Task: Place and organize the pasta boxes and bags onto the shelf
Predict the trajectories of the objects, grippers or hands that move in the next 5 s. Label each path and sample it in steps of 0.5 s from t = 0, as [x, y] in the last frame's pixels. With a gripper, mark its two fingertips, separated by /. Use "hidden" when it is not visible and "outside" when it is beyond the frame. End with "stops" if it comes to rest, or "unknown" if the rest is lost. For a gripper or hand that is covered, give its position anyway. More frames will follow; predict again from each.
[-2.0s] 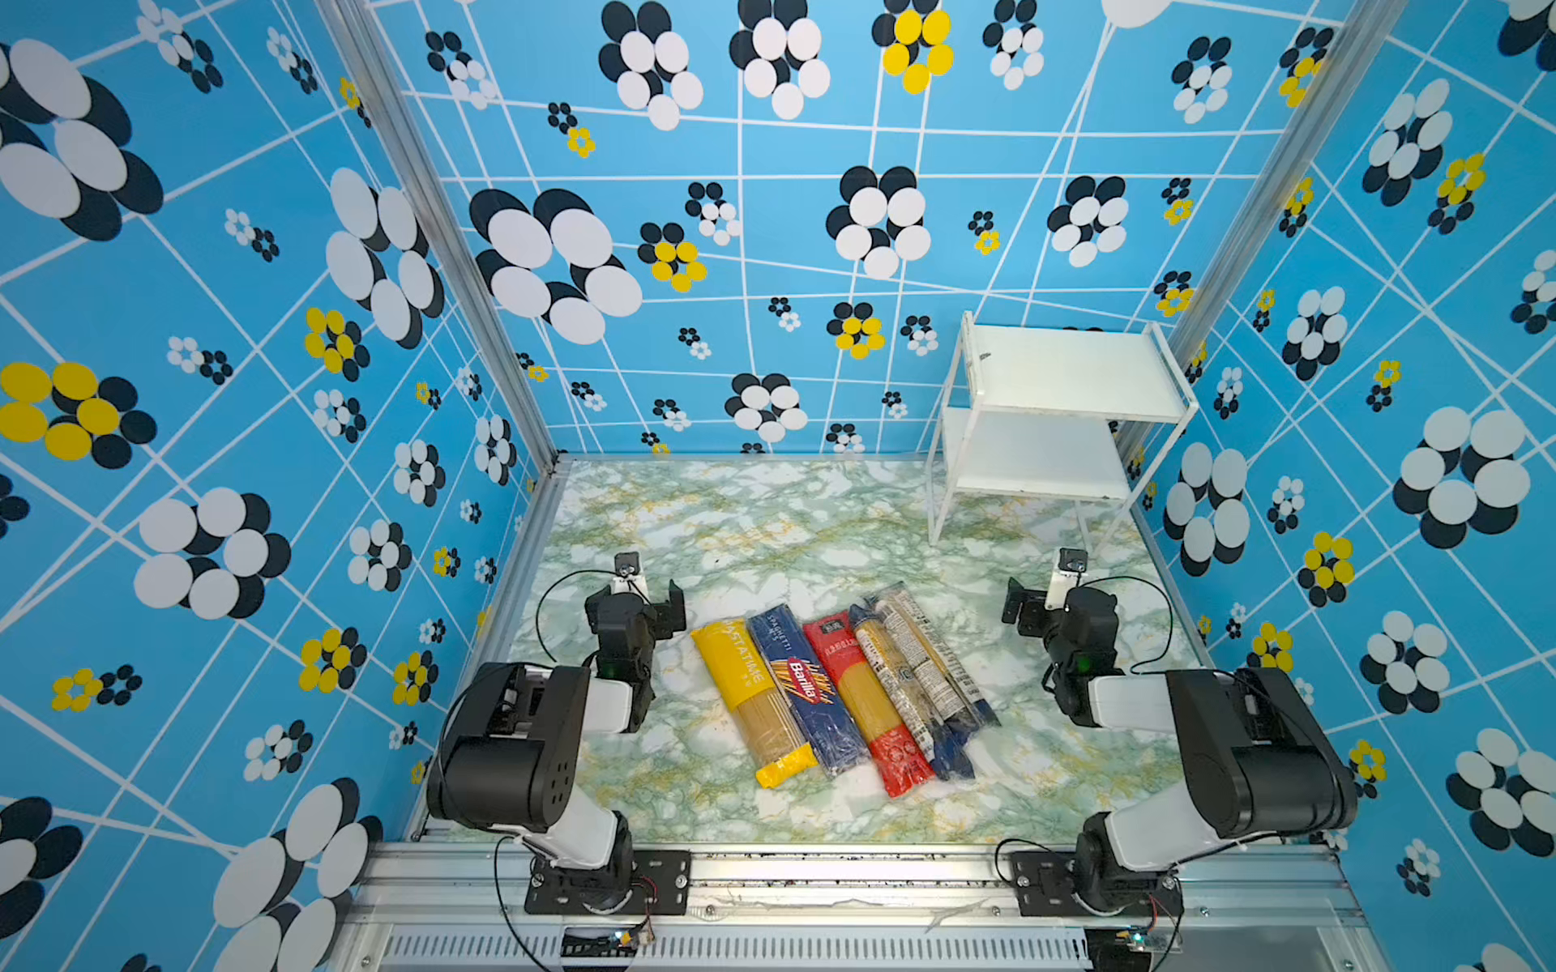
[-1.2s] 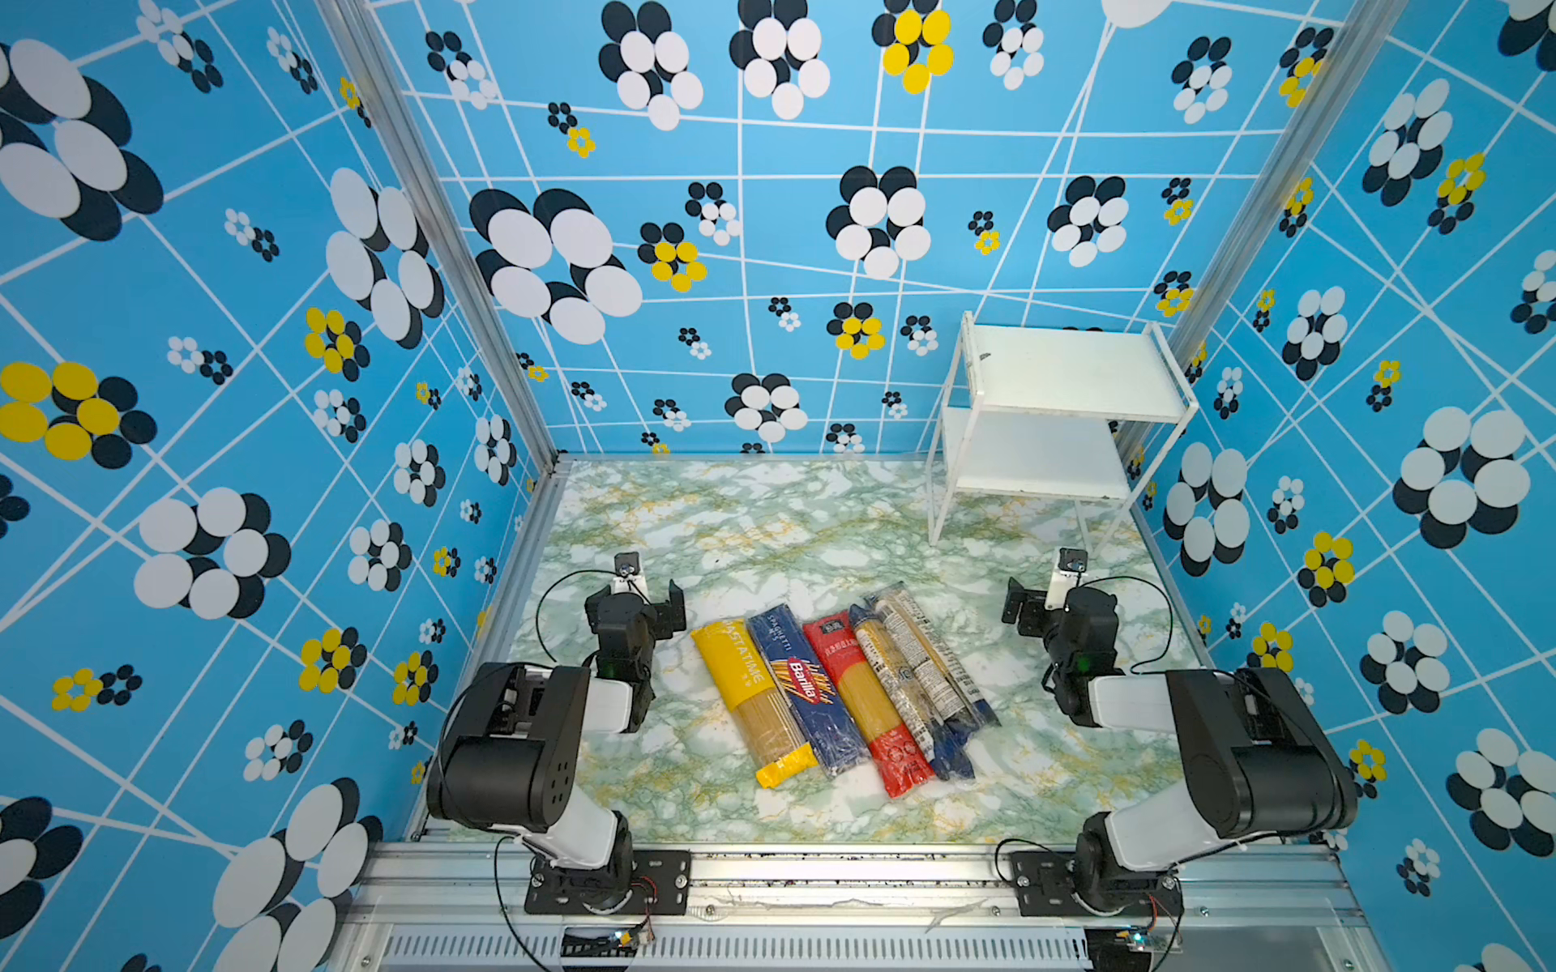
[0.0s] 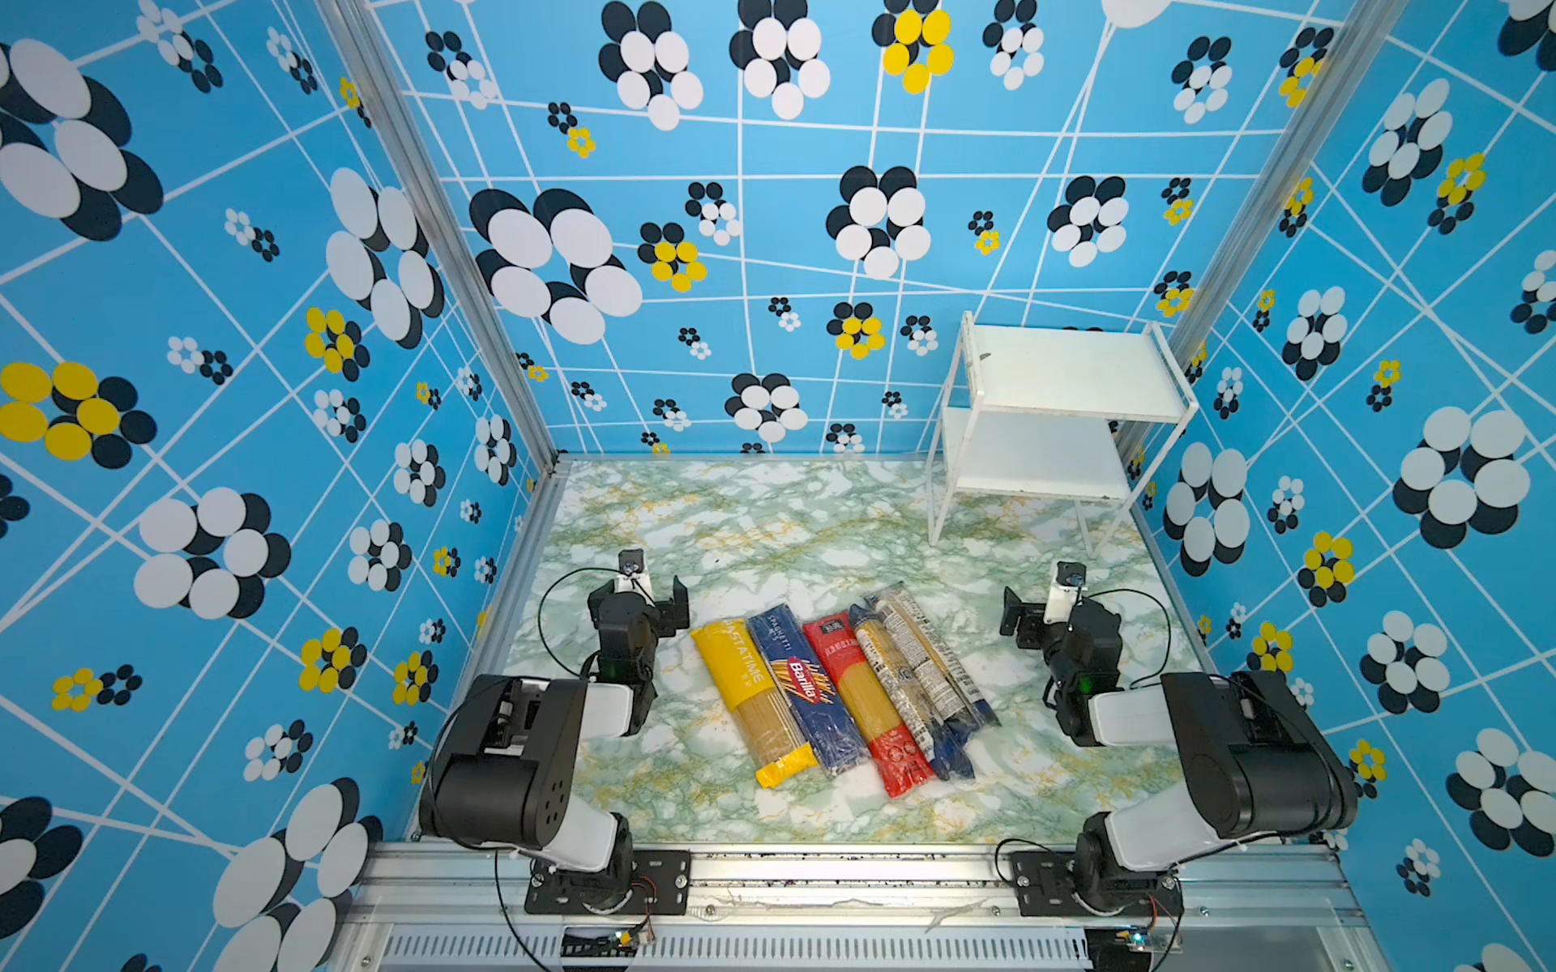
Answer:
robot's left gripper: [617, 578]/[675, 578] [645, 549]/[703, 549] [704, 601]/[759, 594] [731, 658]/[775, 636] [744, 707]/[776, 675] [726, 709]/[756, 674] [718, 721]/[749, 683] [717, 710]/[746, 671] [695, 692]/[719, 652] stops
robot's right gripper: [1008, 590]/[1066, 593] [1003, 562]/[1058, 560] [954, 595]/[1006, 581] [891, 663]/[934, 633] [848, 692]/[879, 660] [827, 717]/[852, 690] [823, 713]/[850, 688] [784, 720]/[813, 687] [749, 751]/[789, 715] stops

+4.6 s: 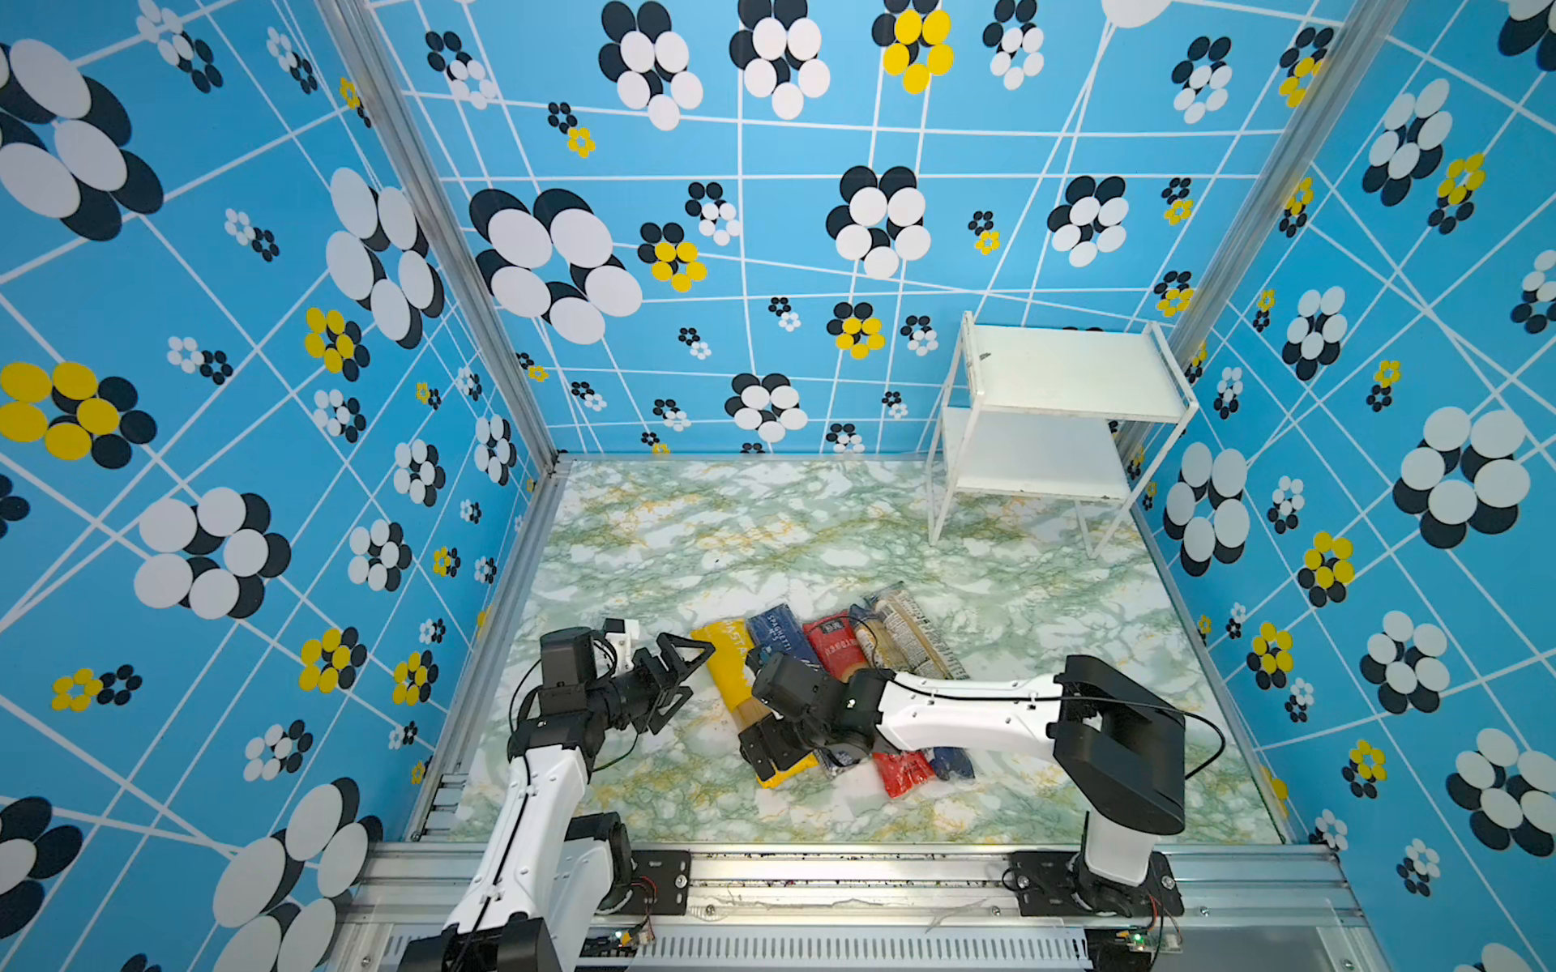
yellow spaghetti bag: [751, 700] [750, 700] [749, 699] [747, 697] [750, 693] [767, 682] [821, 645] [887, 617] [958, 569] [1019, 481] [1041, 421]
robot's left gripper: [692, 687]/[713, 648] [692, 687]/[712, 647] [689, 690]/[708, 650] [688, 691]/[706, 650] [687, 689]/[705, 649] [684, 668]/[701, 628] [713, 649]/[742, 613] [730, 651]/[764, 616] [737, 643]/[779, 614] stops
robot's right gripper: [744, 752]/[793, 718] [740, 757]/[790, 720] [748, 752]/[789, 723] [756, 743]/[779, 727] [762, 736]/[782, 723] [779, 719]/[799, 707] [831, 677]/[852, 666] [894, 653]/[918, 644] [962, 611]/[988, 605] [1016, 530]/[1045, 528] [1031, 465]/[1060, 467]

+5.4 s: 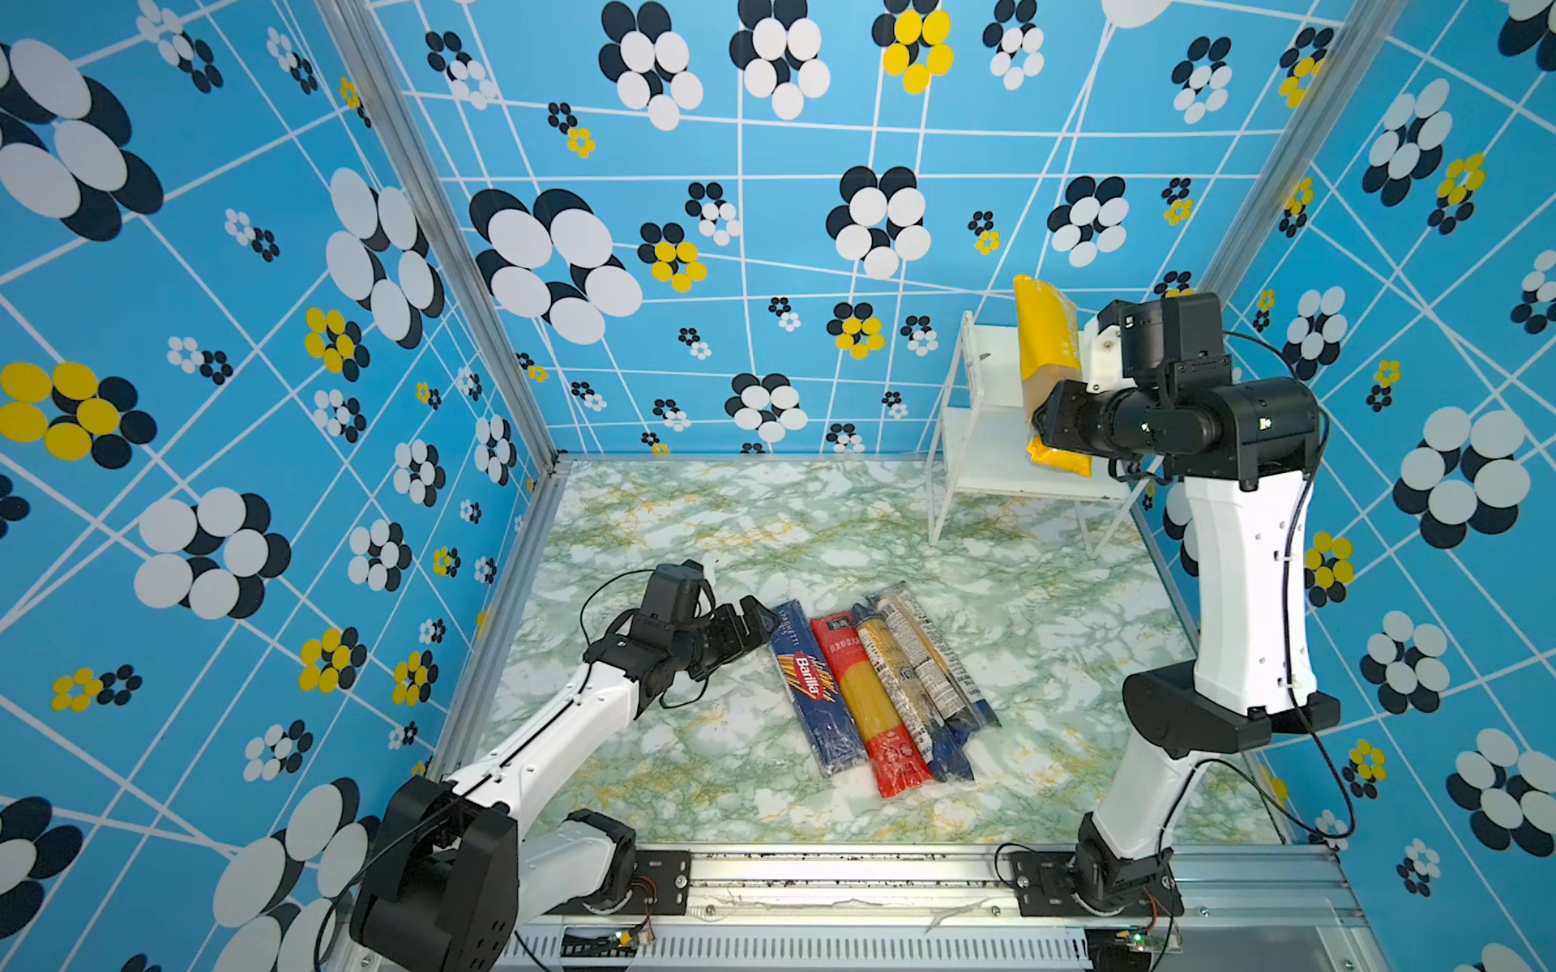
yellow spaghetti bag: [1053, 374] [1040, 328] [1031, 306] [1029, 315] [1027, 323] [1025, 328] [1022, 333] [1017, 344] [1012, 355] stops
robot's right gripper: [1037, 416]/[1065, 421] [1024, 374]/[1050, 379] [1012, 351]/[1037, 356] [1021, 355]/[1047, 359] [1013, 367]/[1038, 369] [1009, 371]/[1033, 373] [1010, 367]/[1035, 369] [1009, 366]/[1034, 369] [1008, 352]/[1044, 356] [1007, 346]/[1050, 350] [970, 411]/[1020, 403]

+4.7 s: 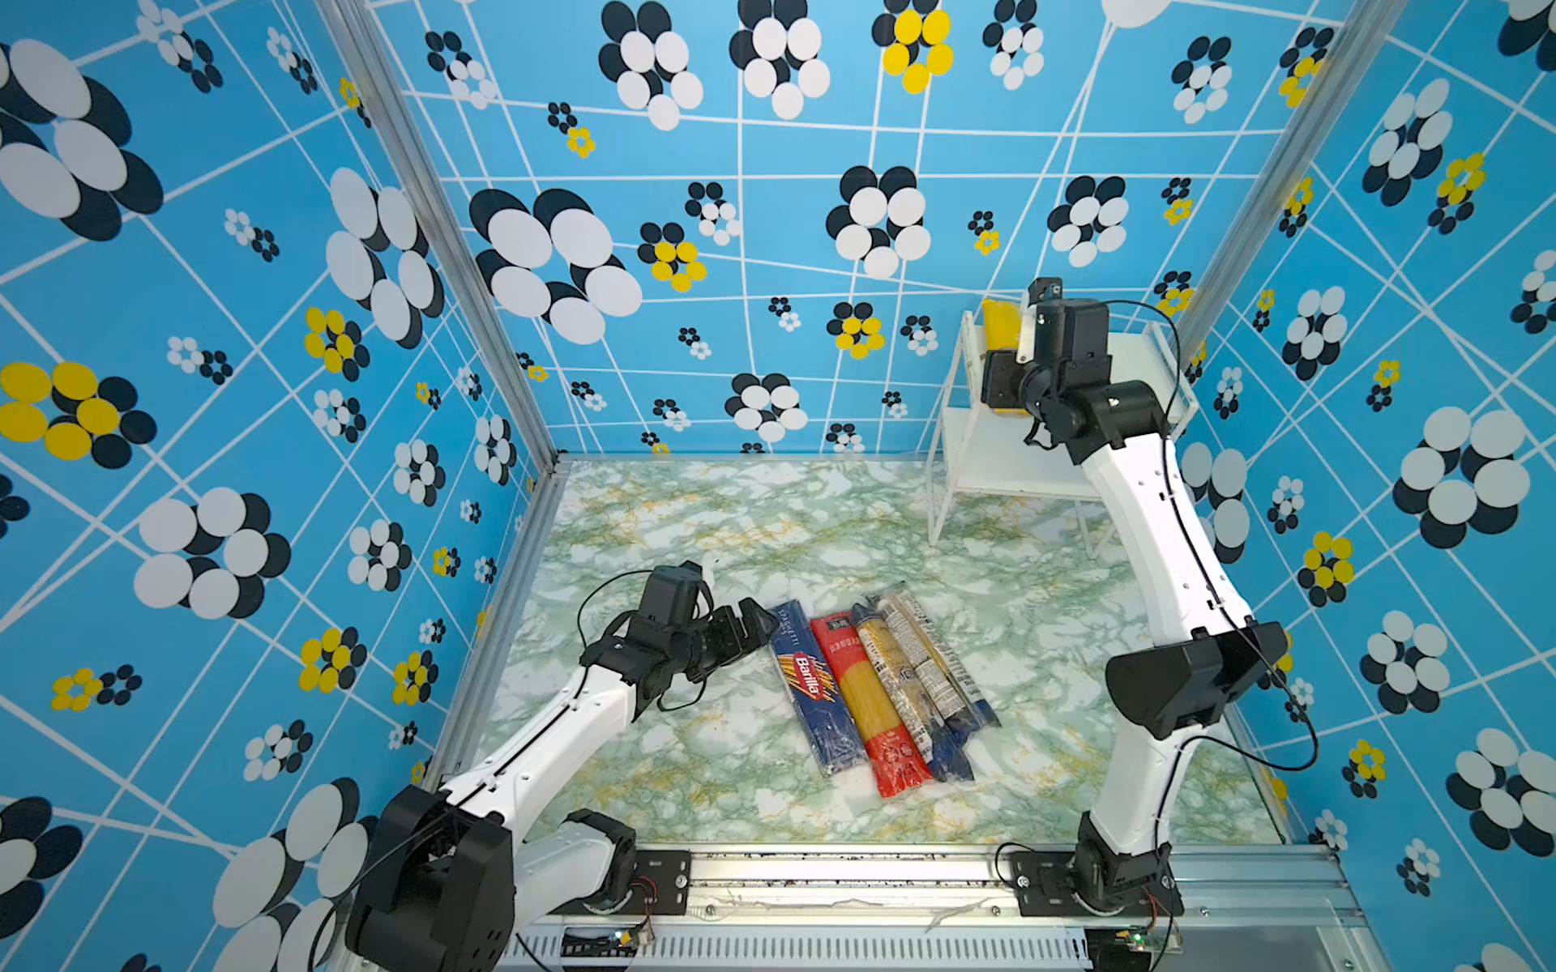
robot's right gripper: [988, 366]/[1033, 366] [970, 446]/[1020, 437] [940, 542]/[991, 530] [899, 615]/[945, 597] [848, 668]/[893, 639] [810, 717]/[854, 681] [788, 724]/[834, 690] [785, 723]/[832, 692] [786, 743]/[835, 709] [790, 749]/[836, 717] [793, 738]/[820, 721]

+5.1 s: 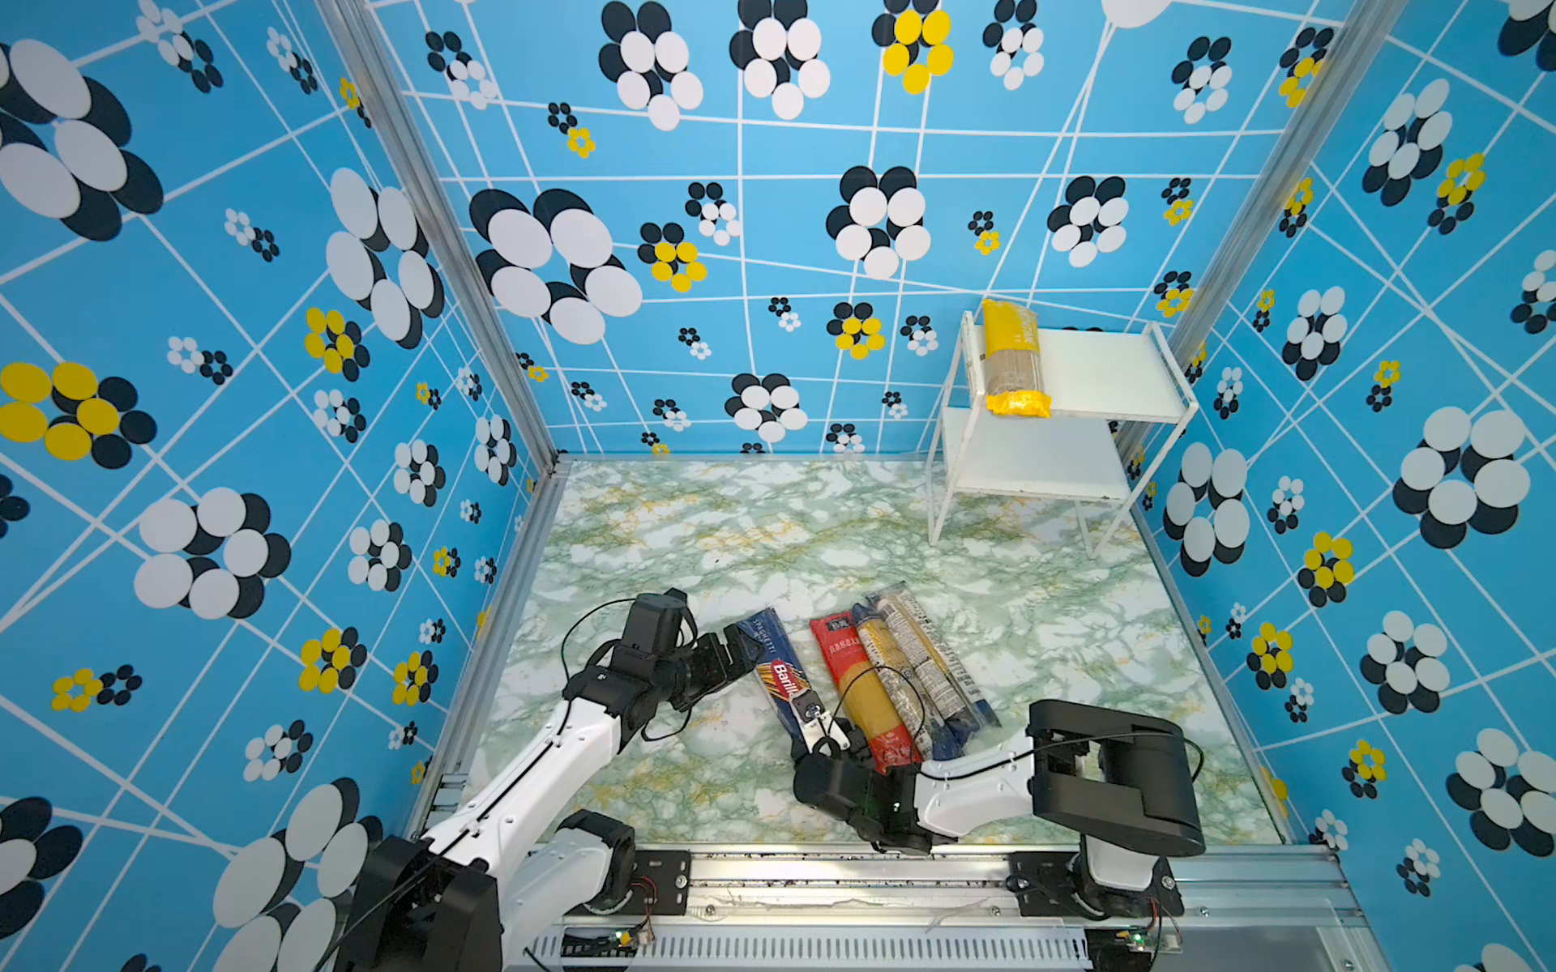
robot's right gripper: [793, 737]/[819, 720] [780, 746]/[825, 716] [774, 745]/[809, 717] [769, 749]/[810, 716] [769, 749]/[810, 716] [772, 749]/[811, 714] [773, 741]/[811, 702] [757, 729]/[798, 690] [757, 727]/[800, 692] [768, 734]/[813, 702] [771, 743]/[817, 712]

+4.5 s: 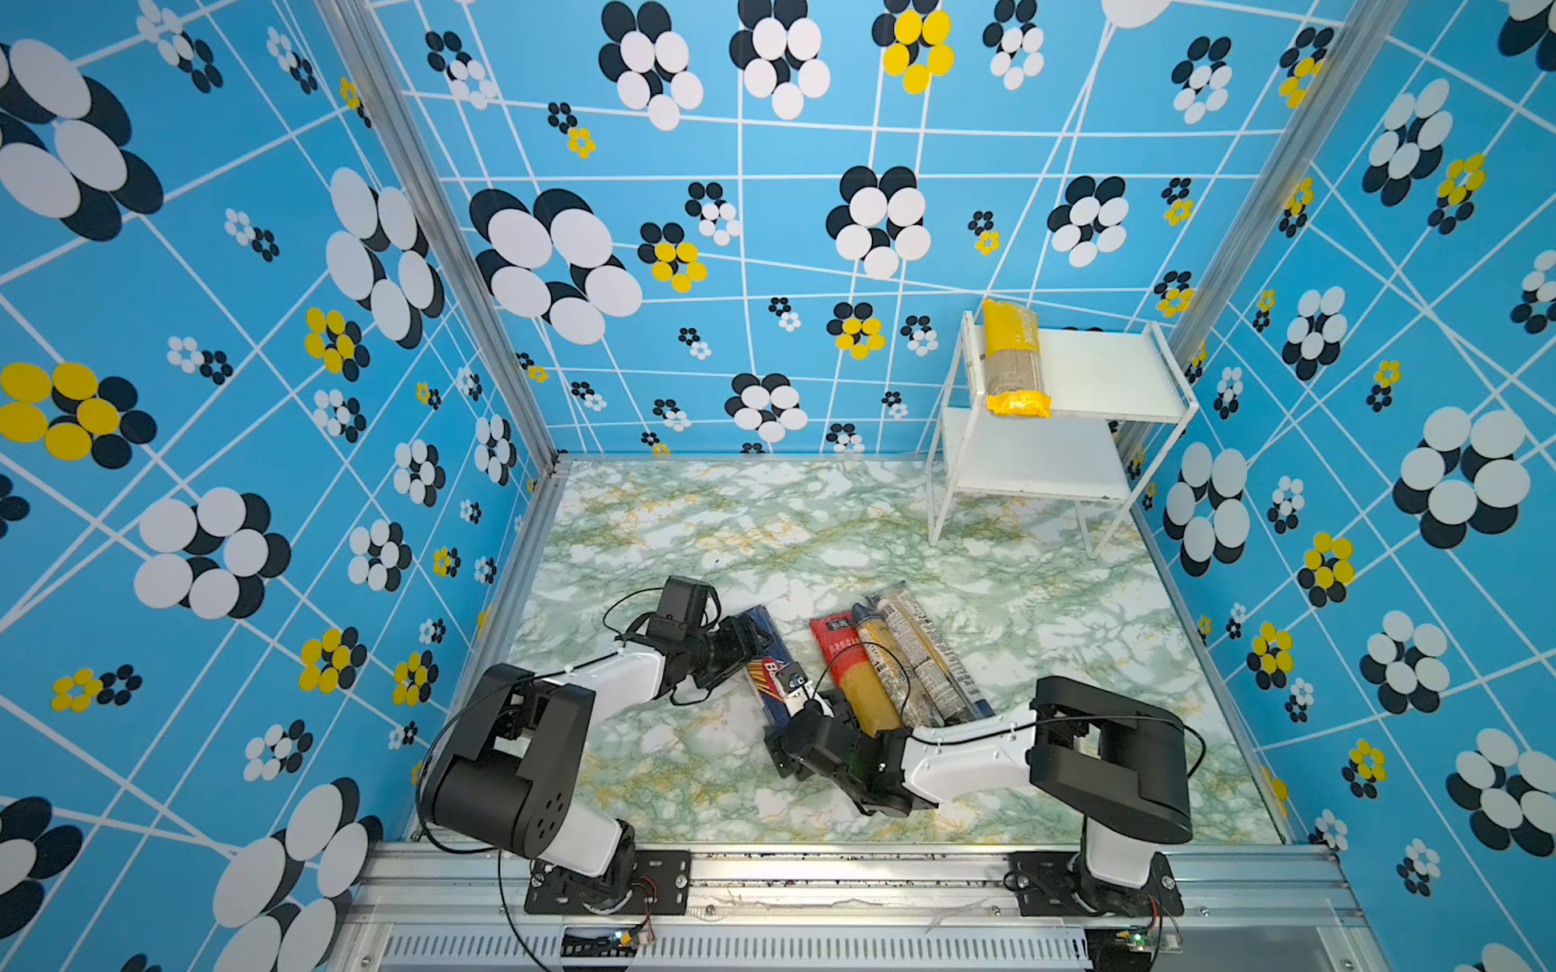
blue Barilla spaghetti pack: [780, 688] [780, 688] [780, 688] [780, 688] [788, 686] [804, 675] [826, 605] [848, 514] [866, 437] [869, 403] [890, 353]
robot's left gripper: [742, 661]/[771, 640] [742, 661]/[771, 640] [742, 661]/[771, 640] [741, 661]/[773, 638] [734, 662]/[775, 634] [720, 651]/[762, 622] [715, 654]/[756, 625] stops
robot's right gripper: [767, 731]/[812, 699] [771, 743]/[817, 712] [781, 735]/[811, 716] [783, 729]/[805, 716] [786, 726]/[807, 713] [819, 717]/[839, 704] [827, 678]/[847, 665] [855, 560]/[878, 549] [874, 487]/[897, 478] [878, 449]/[901, 441] [893, 403]/[916, 398]

